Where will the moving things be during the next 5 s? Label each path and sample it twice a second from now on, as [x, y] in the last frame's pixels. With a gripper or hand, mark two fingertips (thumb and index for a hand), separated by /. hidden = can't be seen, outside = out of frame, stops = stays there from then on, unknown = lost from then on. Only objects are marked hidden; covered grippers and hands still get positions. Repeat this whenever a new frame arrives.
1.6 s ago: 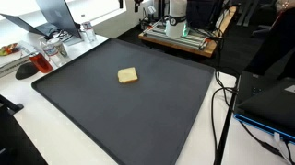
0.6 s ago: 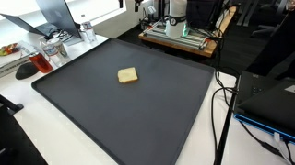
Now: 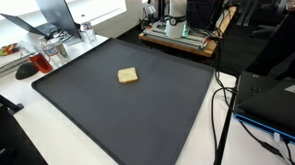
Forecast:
white VR controller: hidden hidden hidden hidden hidden hidden hidden [282, 7] [267, 3] hidden hidden
human hand: outside outside outside outside outside outside outside [279, 8]/[274, 15] [265, 4]/[260, 9] outside outside
gripper: outside/[147, 3] [142, 1]/[163, 9] [144, 7]/[165, 20] [143, 10]/[164, 23] [143, 25]/[161, 39] [144, 42]/[160, 60] [133, 52]/[149, 69] [117, 60]/[134, 73] [106, 67]/[122, 75] [93, 72]/[107, 77] [85, 77]/[99, 78]

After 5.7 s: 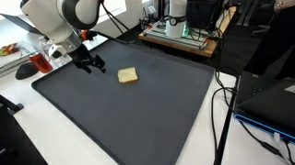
gripper: [91, 72]/[104, 72] [103, 65]/[115, 64] [117, 59]/[128, 57] [122, 54]/[131, 53] [124, 46]/[132, 46] [129, 40]/[137, 42] [131, 30]/[141, 35] [131, 20]/[144, 25] [131, 17]/[144, 25] [134, 33]/[148, 41] [138, 51]/[145, 60]

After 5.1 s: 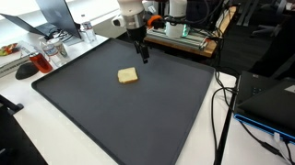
slice of bread: [128, 75] [128, 75] [128, 75] [128, 75] [127, 75] [124, 75] [119, 74] [117, 75] [115, 74] [116, 76] [117, 78]
gripper: [139, 53]/[145, 62] [141, 61]/[144, 70] [143, 61]/[145, 71] [145, 68]/[145, 78] [140, 72]/[137, 82] [134, 71]/[129, 80] [129, 70]/[125, 80] [125, 74]/[124, 78] [122, 75]/[121, 76] [119, 76]/[119, 77] [122, 76]/[123, 76]

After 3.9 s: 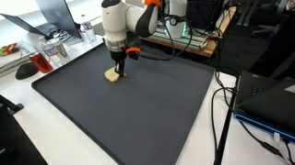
slice of bread: [115, 74] [116, 76] [117, 78] [118, 79] [121, 80] stops
gripper: [122, 75]/[122, 76] [119, 76]/[119, 77] [122, 76]/[122, 76] [126, 77]/[127, 78] [129, 78]/[130, 79] [127, 74]/[132, 78] [127, 63]/[136, 71] [131, 55]/[141, 66] [136, 51]/[146, 64] [138, 52]/[145, 67] [129, 59]/[135, 75]

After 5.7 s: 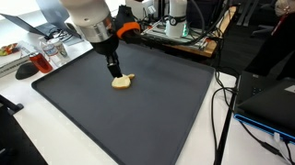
white VR controller: hidden [289, 30] [270, 27] [261, 15] [258, 3] hidden hidden hidden hidden hidden hidden
human hand: outside [290, 25]/[280, 38] [268, 24]/[259, 36] [261, 14]/[252, 26] [258, 4]/[251, 12] outside outside outside outside outside outside
gripper: [116, 58]/[119, 76] [106, 61]/[110, 78] [95, 63]/[99, 76] [88, 67]/[92, 75] [85, 73]/[90, 78] [92, 70]/[99, 72] [104, 64]/[111, 64] [114, 58]/[121, 56] [120, 51]/[128, 49] [120, 45]/[132, 45] [123, 45]/[138, 47]

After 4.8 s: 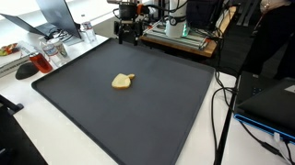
gripper: [121, 44]/[135, 46] [123, 45]/[138, 47] [122, 47]/[137, 50] [116, 51]/[133, 52] [112, 57]/[131, 56] [116, 66]/[134, 65] [117, 76]/[135, 74] [116, 81]/[133, 79] [117, 83]/[134, 82] [117, 84]/[132, 84] [119, 86]/[125, 85]

